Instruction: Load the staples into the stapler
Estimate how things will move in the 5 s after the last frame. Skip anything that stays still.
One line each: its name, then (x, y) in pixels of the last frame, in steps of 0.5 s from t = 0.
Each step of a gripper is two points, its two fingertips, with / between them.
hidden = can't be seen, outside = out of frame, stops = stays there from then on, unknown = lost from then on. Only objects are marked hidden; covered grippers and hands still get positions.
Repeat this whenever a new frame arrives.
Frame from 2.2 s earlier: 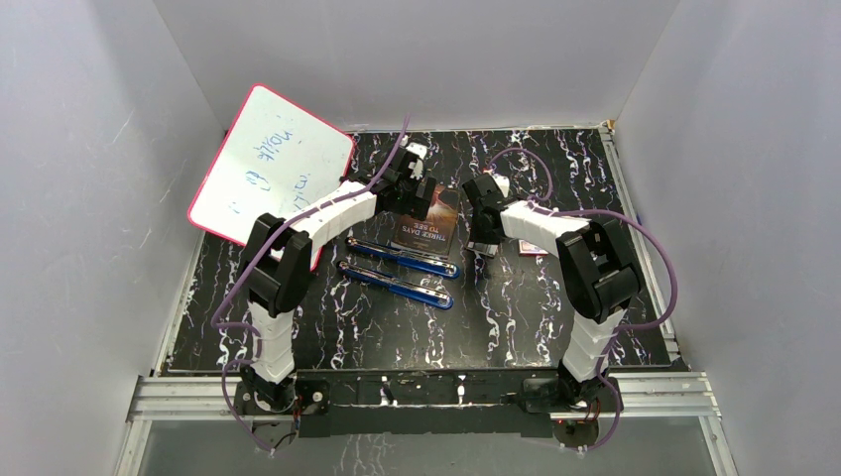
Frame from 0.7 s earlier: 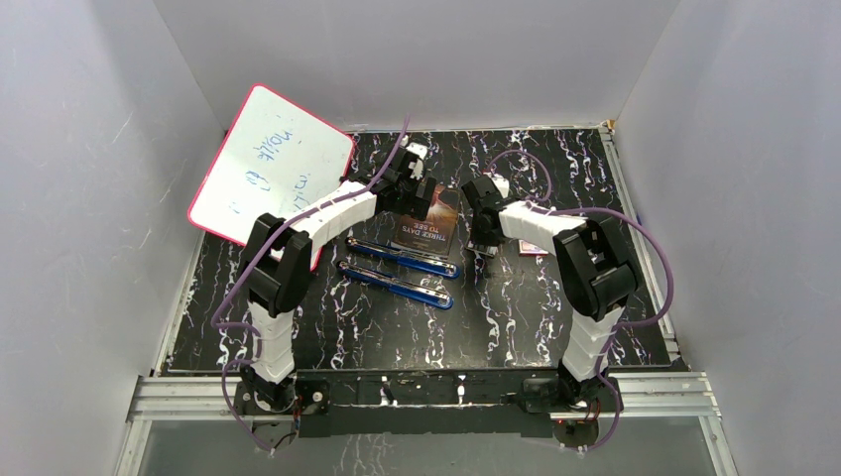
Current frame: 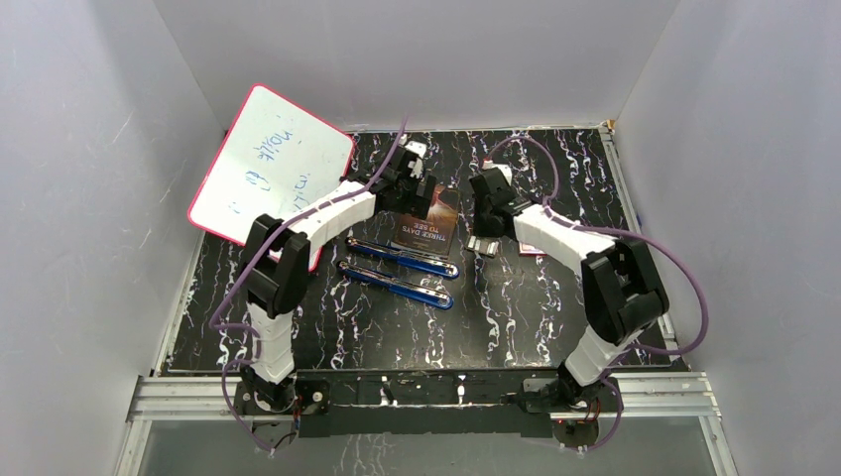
robot's left gripper: (387, 200)/(422, 211) (338, 185)/(377, 181) (304, 190)/(343, 183) (287, 175)/(330, 168) (287, 175)/(330, 168) (296, 173)/(338, 166) (336, 188)/(373, 187) (354, 193)/(388, 197) stops
robot's right gripper: (479, 231)/(483, 231) (438, 264)/(441, 262) (390, 304)/(392, 301) (371, 315)/(372, 311) (367, 320)/(372, 307) (388, 251)/(402, 238) (479, 221)/(491, 220) (482, 235)/(487, 235) (478, 240)/(483, 240) (469, 230)/(478, 231) (470, 238)/(479, 239)

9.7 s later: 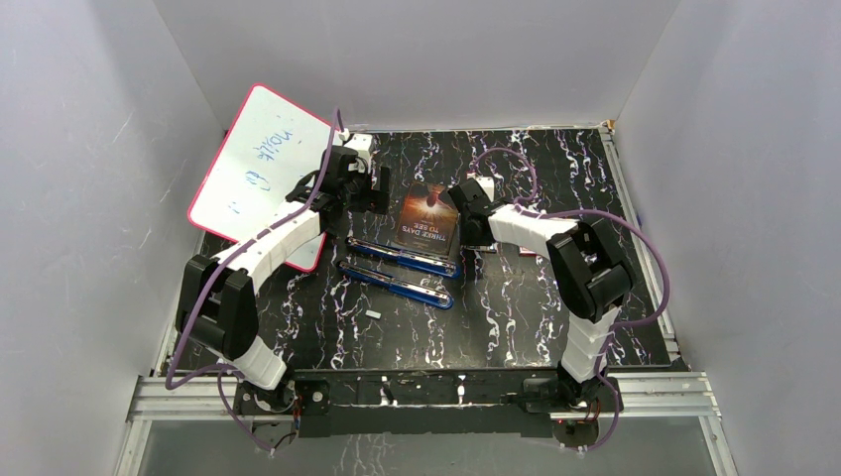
robot's left gripper: (353, 195)/(388, 200) (352, 195)/(388, 200) (352, 195)/(388, 200) (352, 195)/(388, 200) (345, 192)/(382, 196) (322, 188)/(360, 186) (323, 190)/(360, 188) stops
robot's right gripper: (469, 241)/(479, 242) (471, 242)/(477, 242) (474, 242)/(478, 242) (475, 238)/(479, 238) (451, 242)/(455, 241) (400, 307)/(403, 304) (395, 329)/(399, 324) (393, 329)/(399, 321) (396, 329)/(399, 324) (397, 328)/(400, 324) (414, 332)/(419, 325)

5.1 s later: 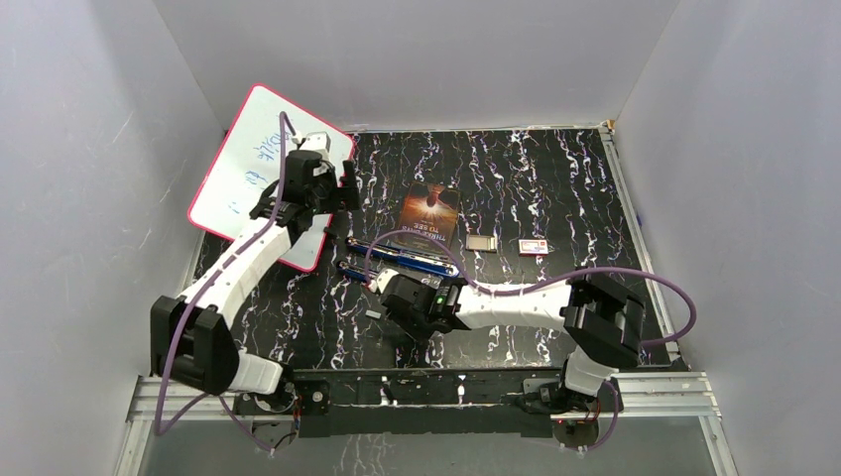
robot's left gripper: (318, 197)/(357, 194) (324, 229)/(363, 227) (331, 241)/(370, 239) (331, 241)/(370, 239) (331, 243)/(370, 241) (333, 242)/(372, 240) (334, 242)/(373, 240) (336, 240)/(375, 239) (337, 240)/(375, 238) (339, 239)/(377, 234) (353, 178)/(389, 180)
robot's right gripper: (414, 333)/(420, 325) (420, 324)/(428, 316) (415, 326)/(427, 317) (417, 326)/(428, 319) (420, 326)/(429, 319) (420, 322)/(432, 314) (418, 326)/(430, 318) (424, 329)/(433, 323) (428, 327)/(432, 324) (429, 327)/(432, 325) (429, 279)/(432, 277)

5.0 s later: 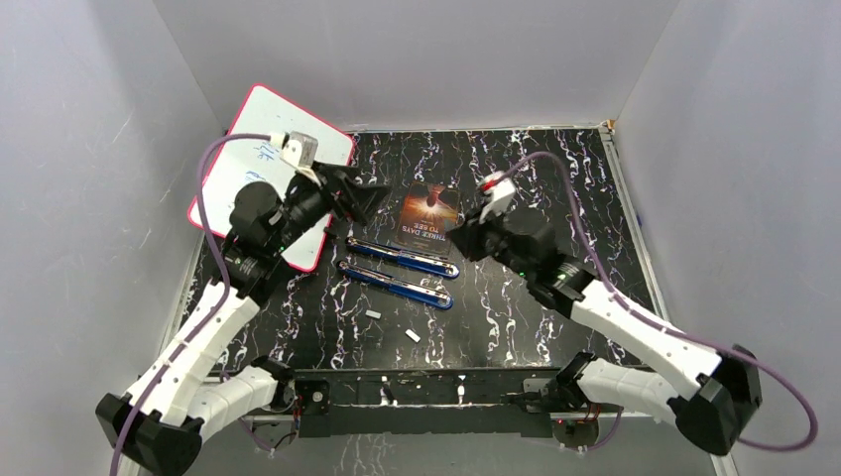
silver staple strip: hidden (456, 203) (447, 217) (447, 222) (447, 223) (447, 224) (446, 225) (430, 229) hidden hidden hidden
robot's left gripper: (359, 167)/(391, 183) (393, 188)/(402, 224) (423, 200)/(423, 235) (441, 203)/(440, 234) (450, 208)/(449, 232) (451, 216)/(451, 225) (451, 217)/(451, 223) (429, 226)/(430, 232) (387, 292)/(387, 297) (375, 317)/(375, 322) (371, 325)/(370, 330)
robot's right gripper: (446, 233)/(449, 231) (453, 210)/(455, 208) (448, 224)/(448, 220) (448, 227)/(448, 223) (448, 227)/(448, 223) (448, 228)/(448, 223) (450, 239)/(450, 216) (471, 204)/(487, 183) (473, 206)/(495, 199) stops

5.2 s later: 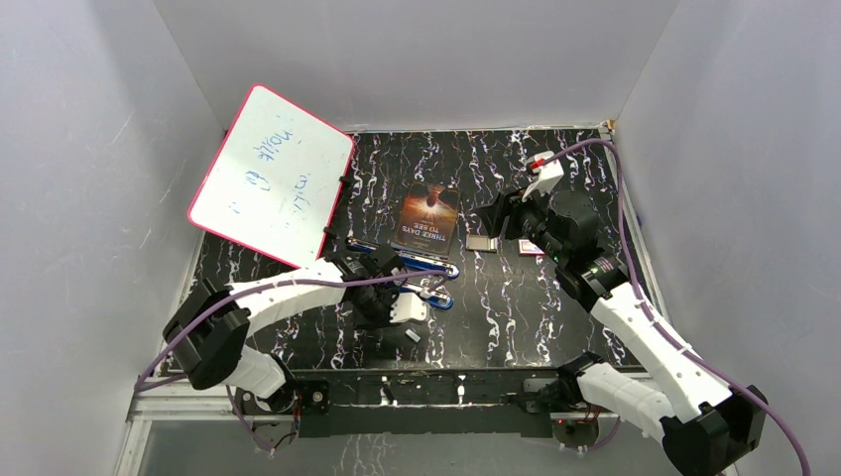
robot's left gripper: (373, 325)/(372, 330) (372, 326)/(371, 331) (372, 323)/(371, 336) (392, 288)/(394, 304) (367, 221)/(400, 248) (346, 206)/(385, 210) (347, 204)/(386, 201) (351, 205)/(389, 202) stops
robot's right gripper: (477, 208)/(499, 201) (479, 209)/(501, 203) (479, 211)/(502, 205) (484, 214)/(507, 208) (479, 218)/(507, 212) (427, 275)/(453, 259) (422, 334)/(444, 313) (413, 342)/(429, 324) (401, 326)/(418, 311) stops

